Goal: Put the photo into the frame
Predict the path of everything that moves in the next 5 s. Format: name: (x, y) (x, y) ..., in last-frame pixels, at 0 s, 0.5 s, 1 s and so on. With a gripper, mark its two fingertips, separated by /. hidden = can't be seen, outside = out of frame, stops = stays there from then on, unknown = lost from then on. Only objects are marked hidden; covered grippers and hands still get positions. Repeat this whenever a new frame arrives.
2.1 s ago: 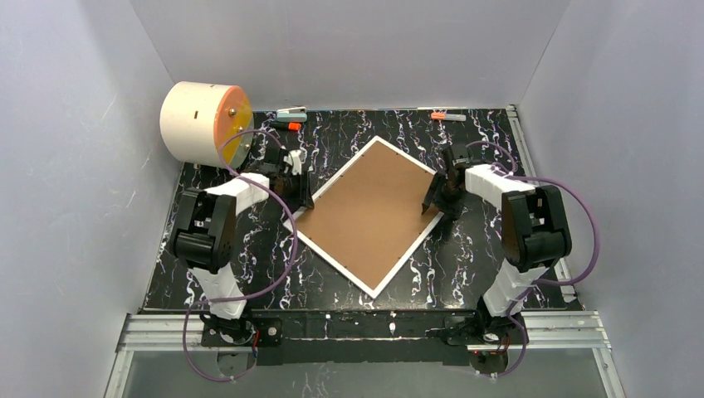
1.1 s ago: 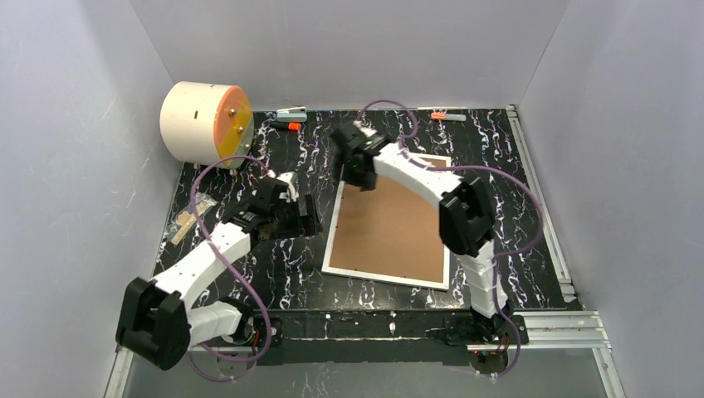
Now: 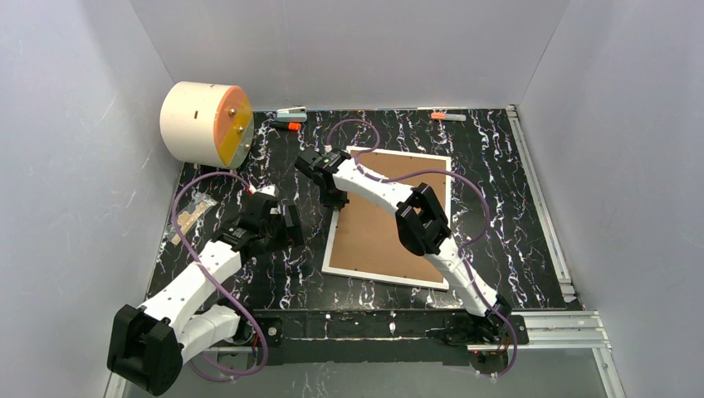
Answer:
white picture frame: (393, 214) (393, 217) (391, 214) (391, 212) (377, 197) (355, 179) (341, 168) (348, 172) (355, 176) (383, 178) (400, 180)
robot's left gripper: (278, 244)/(306, 237) (305, 251)/(329, 243) (337, 238)/(346, 230) (343, 233)/(345, 230) (331, 190)/(335, 189) (312, 157)/(317, 157) (311, 151)/(317, 152) (317, 154)/(322, 155) (324, 157)/(343, 167) (341, 144)/(361, 153) (333, 165)/(358, 164)
robot's right gripper: (339, 208)/(341, 208) (337, 211)/(339, 211) (335, 203)/(338, 204) (330, 195)/(348, 197) (351, 140)/(377, 148) (349, 129)/(376, 138) (345, 112)/(368, 127) (330, 117)/(354, 133) (338, 126)/(357, 136) (385, 131)/(397, 138) (427, 158)/(431, 160)

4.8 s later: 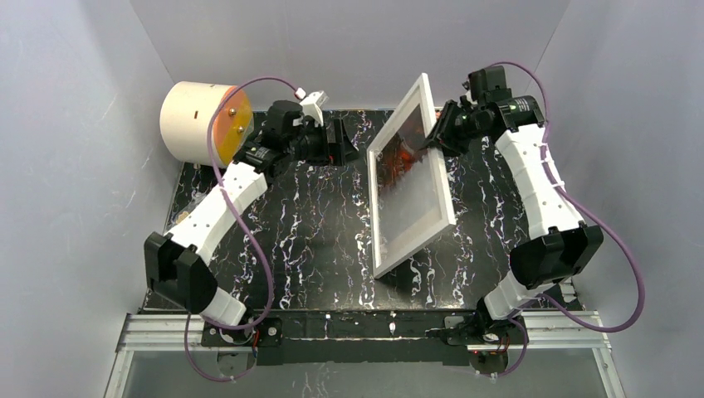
white picture frame: (404, 180) (391, 189) (380, 210) (375, 221) (375, 222) (375, 222) (379, 224) (382, 221) (368, 210) (365, 218) (368, 220)
robot's left gripper: (337, 156)/(362, 156) (321, 174)/(347, 169) (293, 218)/(322, 209) (285, 247)/(315, 238) (286, 279)/(315, 268) (298, 278)/(324, 263) (311, 270)/(334, 251) (302, 231)/(328, 217) (304, 158)/(328, 149) (305, 167)/(334, 164) (286, 226)/(317, 221)
robot's right gripper: (420, 148)/(427, 152) (426, 171)/(429, 173) (412, 220)/(418, 226) (423, 221)/(445, 237) (416, 164)/(438, 177) (404, 160)/(424, 169) (407, 163)/(426, 171) (429, 188)/(450, 198) (399, 230)/(420, 238) (403, 184)/(428, 193) (394, 164)/(417, 172)

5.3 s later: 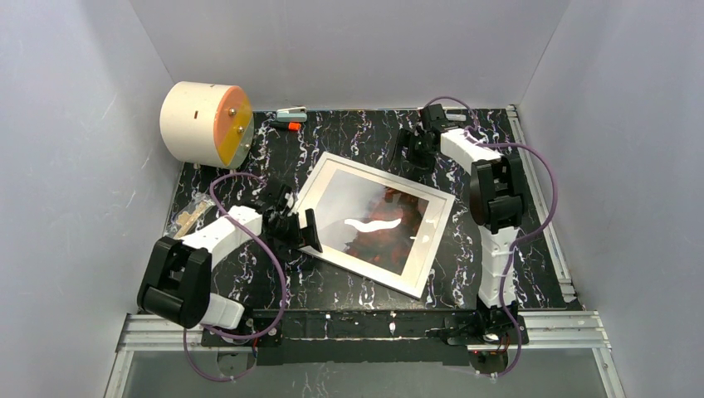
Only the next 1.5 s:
robot's left gripper: (293, 259)/(322, 250) (304, 246)/(330, 233) (302, 207)/(329, 198) (298, 193)/(325, 186)
robot's right gripper: (390, 167)/(411, 174) (393, 177)/(411, 183) (413, 201)/(420, 204) (407, 186)/(426, 195)

